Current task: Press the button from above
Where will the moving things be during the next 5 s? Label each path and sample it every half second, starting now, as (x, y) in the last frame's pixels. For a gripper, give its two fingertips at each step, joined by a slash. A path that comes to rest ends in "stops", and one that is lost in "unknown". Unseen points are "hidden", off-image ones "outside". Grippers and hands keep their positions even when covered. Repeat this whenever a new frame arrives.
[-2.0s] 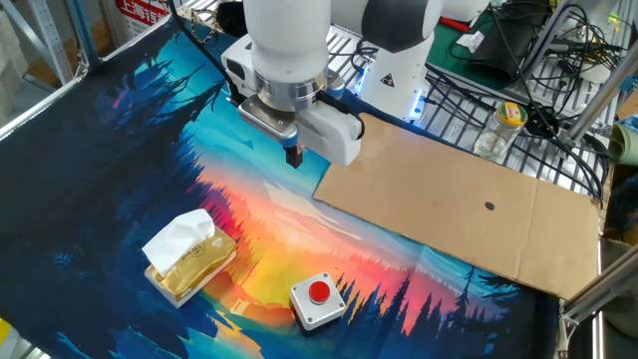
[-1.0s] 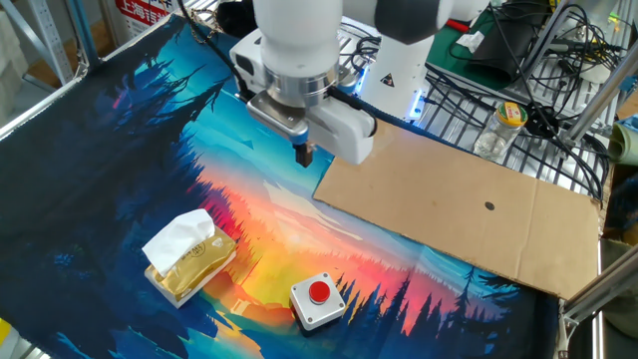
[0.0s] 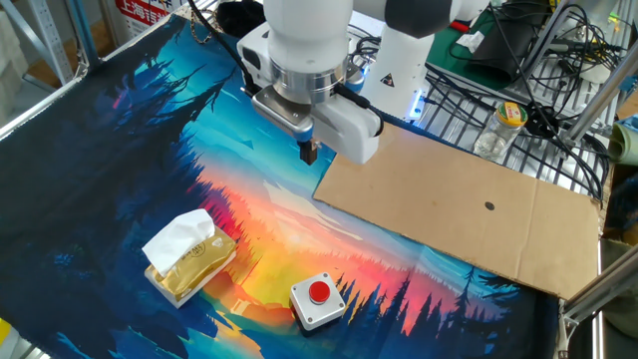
robot gripper: (306, 162)/(311, 165) (313, 160)/(318, 163) (327, 158)/(332, 161) (329, 162)/(334, 165) (328, 170)/(333, 173) (326, 183)/(331, 186) (326, 194)/(331, 197) (326, 199)/(331, 202) (326, 201)/(331, 204) (328, 202)/(333, 205) (330, 210)/(335, 213)

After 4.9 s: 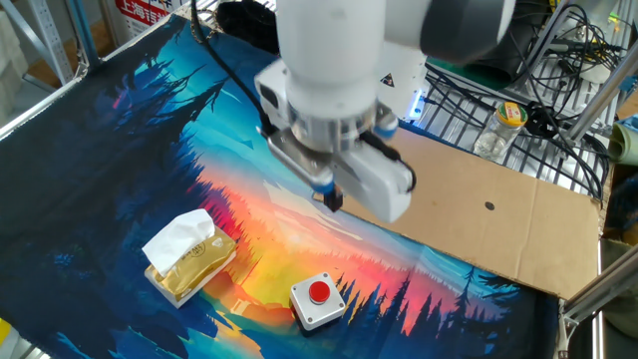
robot gripper: (330, 208)/(335, 211) (331, 222)/(336, 225) (331, 251)/(336, 254) (325, 275)/(330, 278) (321, 282)/(326, 285) (320, 286)/(325, 289) (320, 288)/(325, 291) stops

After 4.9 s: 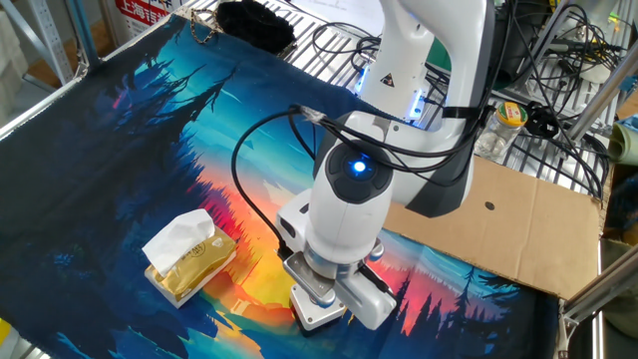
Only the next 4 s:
robot gripper: (318, 292)/(323, 295) (319, 290)/(324, 293) (319, 288)/(324, 291) (319, 288)/(324, 291) (318, 289)/(323, 292) (317, 289)/(322, 292) (319, 287)/(324, 290) (324, 280)/(329, 283) (326, 277)/(331, 280)

